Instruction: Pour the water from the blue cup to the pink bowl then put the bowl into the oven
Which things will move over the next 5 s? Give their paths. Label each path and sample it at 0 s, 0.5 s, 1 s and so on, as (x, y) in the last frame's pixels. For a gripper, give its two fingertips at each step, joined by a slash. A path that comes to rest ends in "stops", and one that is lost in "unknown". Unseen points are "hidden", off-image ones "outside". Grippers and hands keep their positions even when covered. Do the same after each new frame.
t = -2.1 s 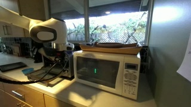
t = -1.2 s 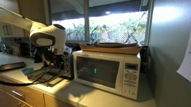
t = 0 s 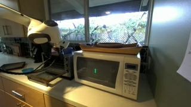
dark blue cup: (67, 51) (67, 51) (67, 51) (67, 51) (67, 51) (67, 51) (67, 50) (65, 48) (64, 47) (62, 46) (60, 44)
gripper: (62, 60)/(59, 53) (67, 48)/(63, 44) (73, 49)/(69, 46) (74, 49)/(72, 49) (74, 49)/(70, 48) (72, 50)/(70, 50) (71, 50)/(71, 50) (68, 47)/(68, 47) (67, 46)/(67, 46) (66, 42)/(66, 42) (62, 40)/(62, 40)

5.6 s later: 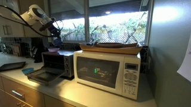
gripper: (61, 39)/(61, 39) (62, 39)/(61, 39) (62, 39)/(62, 39) (62, 38)/(62, 38) (61, 38)/(61, 38) (61, 37)/(61, 37) (61, 37)/(60, 37) (61, 37)/(60, 37) (59, 36)/(59, 37) (58, 36)/(58, 37) (57, 36)/(56, 37)

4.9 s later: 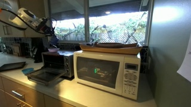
dark blue cup: (54, 40) (54, 40) (53, 39) (53, 39) (53, 39) (53, 40) (56, 40) (56, 40) (61, 42) (65, 45) (66, 48)
gripper: (57, 36)/(57, 37) (56, 36)/(56, 37) (56, 36)/(55, 36) (55, 36)/(55, 36) (55, 36)/(55, 36) (56, 36)/(56, 36) (59, 36)/(59, 36) (60, 37)/(59, 38) (66, 39)/(65, 39) (70, 43)/(70, 43) (70, 48)/(69, 48)

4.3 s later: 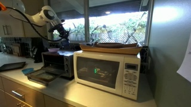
dark blue cup: (65, 43) (66, 47) (67, 50) (68, 51) stops
gripper: (69, 41)/(69, 41) (69, 46)/(69, 46) (71, 49)/(70, 49) (72, 50)/(71, 49) (71, 45)/(69, 45) (64, 43)/(60, 43) (63, 44)/(60, 43) (58, 48)/(56, 46) (58, 51)/(55, 48) (57, 52)/(56, 51) (57, 50)/(56, 50)

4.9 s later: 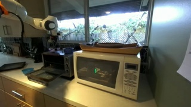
pink bowl: (53, 50) (50, 48) (47, 51) (44, 55) (40, 59) (44, 61) (49, 61) (51, 61) (53, 61) (55, 60) (55, 60)
gripper: (57, 51)/(56, 50) (55, 48)/(55, 48) (50, 51)/(50, 51) (47, 56)/(47, 56) (44, 61)/(44, 60) (45, 63)/(45, 63) (48, 63)/(48, 63) (49, 62)/(49, 62) (51, 63)/(51, 63) (53, 62)/(53, 62) (54, 61)/(55, 61)

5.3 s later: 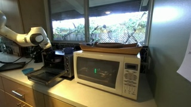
gripper: (54, 61)/(55, 61) (54, 62)/(54, 62) (54, 63)/(54, 62) (51, 67)/(54, 63) (50, 68)/(54, 63) (50, 68)/(55, 63) (51, 68)/(55, 62) (50, 68)/(55, 63) (52, 68)/(55, 63) (53, 67)/(55, 62) (53, 67)/(55, 62)

